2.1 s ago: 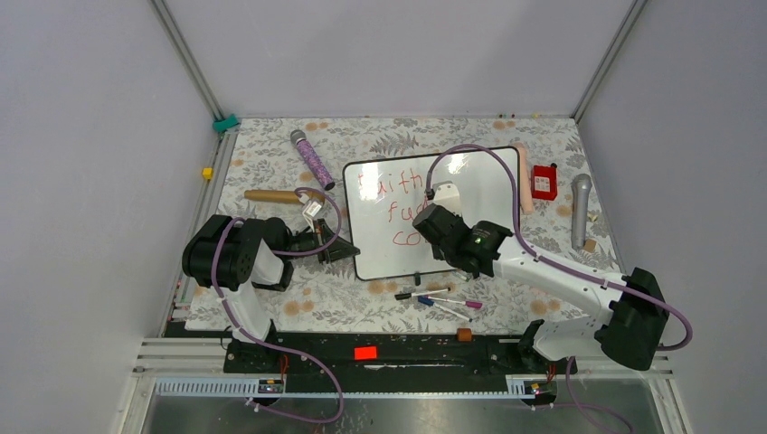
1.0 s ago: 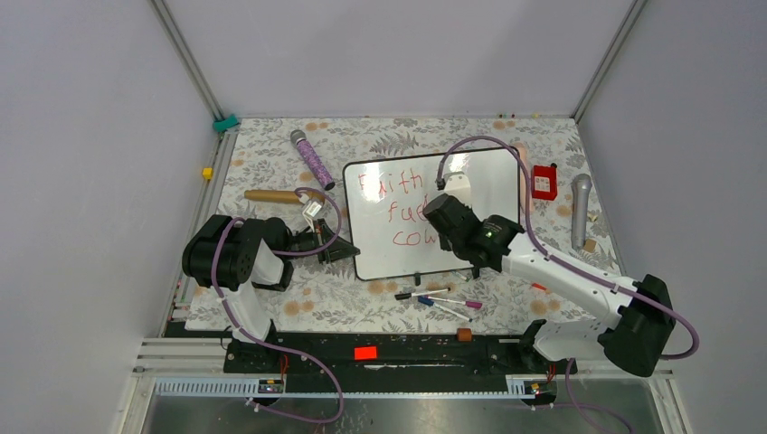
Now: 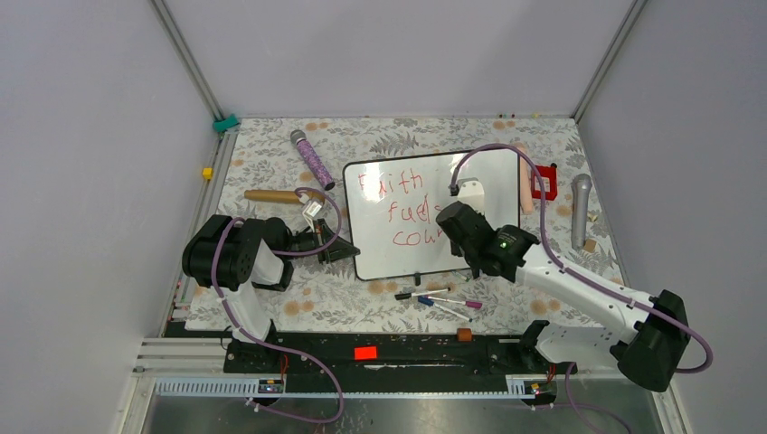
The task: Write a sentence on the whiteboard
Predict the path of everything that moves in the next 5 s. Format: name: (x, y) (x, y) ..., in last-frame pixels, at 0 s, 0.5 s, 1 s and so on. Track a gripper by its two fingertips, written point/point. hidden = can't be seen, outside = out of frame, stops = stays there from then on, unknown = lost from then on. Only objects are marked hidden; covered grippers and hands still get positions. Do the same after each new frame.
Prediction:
robot's right gripper: (460, 235)/(463, 235) (457, 233)/(460, 232) (454, 240)/(457, 239) (460, 236)/(463, 235) (459, 232)/(462, 231) (465, 240)/(468, 239) (474, 234)/(477, 234) (477, 229)/(480, 229) (470, 230)/(473, 230) (472, 237)/(475, 237) (476, 230)/(479, 230)

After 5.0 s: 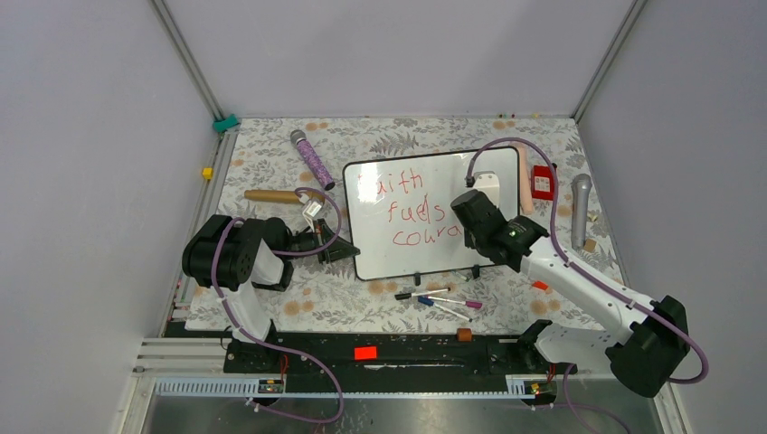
robot's right gripper: (476, 231)/(479, 230) (476, 228)/(479, 228) (473, 245)/(476, 245) (467, 245)/(470, 245) (483, 236)/(486, 236) (486, 230)/(489, 230) (488, 229)/(491, 229) (490, 228)/(493, 228) (486, 224)/(489, 224) (483, 234)/(486, 234) (496, 235)/(499, 235)

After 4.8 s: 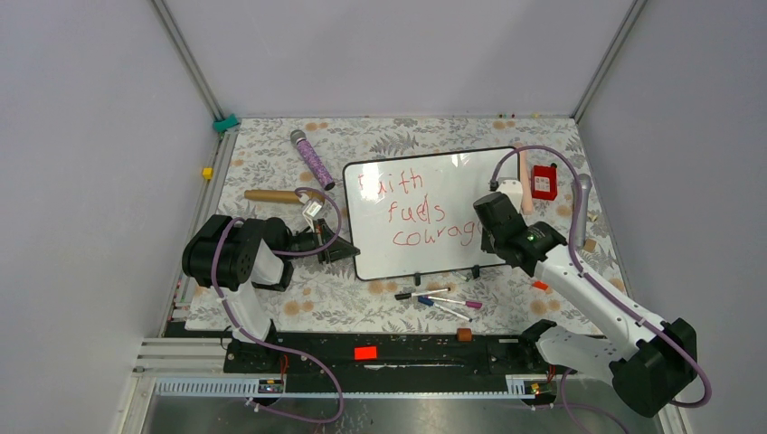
robot's left gripper: (360, 249)/(360, 250) (358, 248)/(359, 250) (354, 243)/(355, 247) (341, 236)/(343, 242) (334, 235)/(337, 251) (328, 236)/(331, 260) (240, 247)/(268, 226) (256, 271)/(278, 244) (291, 272)/(303, 245) (308, 261)/(321, 242) (316, 257)/(324, 246)
robot's right gripper: (492, 237)/(495, 238) (503, 228)/(507, 228) (506, 222)/(509, 222) (511, 220)/(514, 220) (513, 221)/(517, 221) (504, 216)/(508, 216) (506, 216)/(510, 216) (507, 214)/(511, 214) (510, 211)/(514, 211) (503, 213)/(506, 212) (505, 216)/(509, 216)

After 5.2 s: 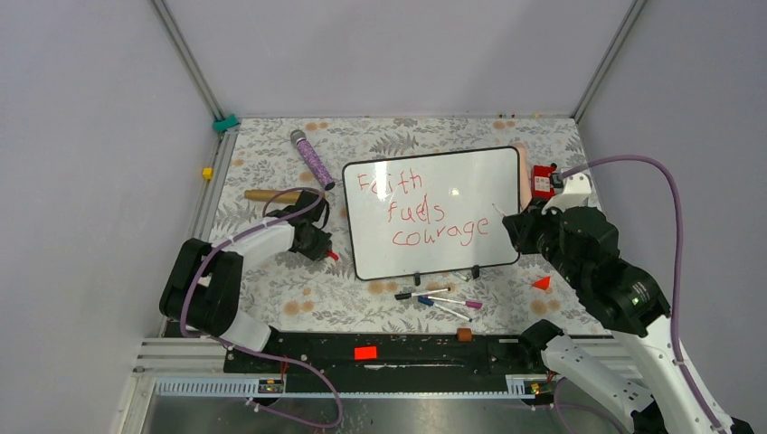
red marker with white barrel: (506, 218) (472, 222) (382, 236) (355, 232) (352, 230) (348, 224) (342, 217) (336, 210) (357, 235) (384, 270) (375, 285)
red marker cap: (332, 255) (310, 238) (313, 218) (325, 214) (326, 214) (325, 210) (323, 204) (321, 197) (342, 226) (365, 264) (354, 280)
robot's left gripper: (326, 254)/(327, 252) (299, 235)/(299, 233) (305, 213)/(305, 212) (320, 211)/(319, 209) (320, 211)/(320, 209) (322, 212)/(321, 210) (325, 207)/(324, 205) (320, 199)/(319, 198) (329, 226)/(332, 205) (299, 240)/(322, 221) (287, 243)/(316, 229)
robot's right gripper: (505, 217)/(508, 217) (473, 220)/(475, 220) (373, 237)/(375, 235) (352, 233)/(354, 231) (352, 231)/(354, 229) (353, 229)/(355, 227) (339, 218)/(341, 216) (329, 207)/(332, 205) (350, 210)/(352, 209) (388, 274)/(390, 273) (352, 280)/(359, 277)

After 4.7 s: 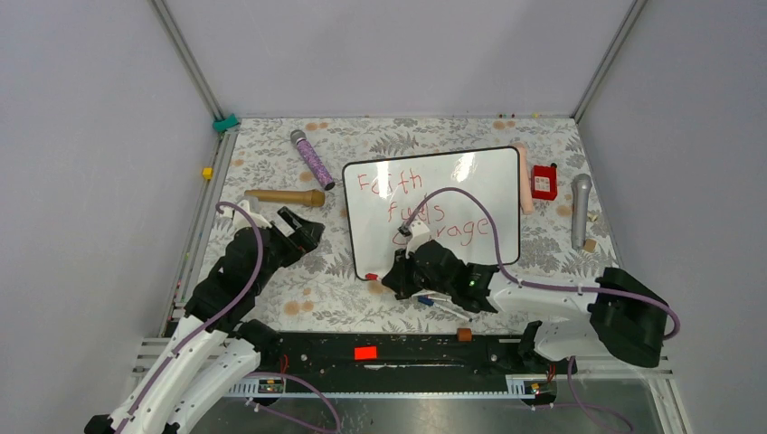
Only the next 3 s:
red marker with white barrel: (393, 283) (366, 286) (375, 277) stops
red marker cap: (373, 277) (344, 282) (355, 268) stops
robot's left gripper: (295, 241)/(321, 225) (285, 244)/(315, 230) (292, 247)/(322, 238) (277, 234)/(312, 231) (253, 222)/(287, 217) (258, 205)/(292, 200) (262, 206)/(295, 202)
robot's right gripper: (383, 280)/(385, 279) (347, 279)/(368, 268) (422, 245)/(452, 239) (491, 238)/(523, 238) (511, 227)/(540, 230) (505, 206)/(539, 212) (505, 207)/(540, 213)

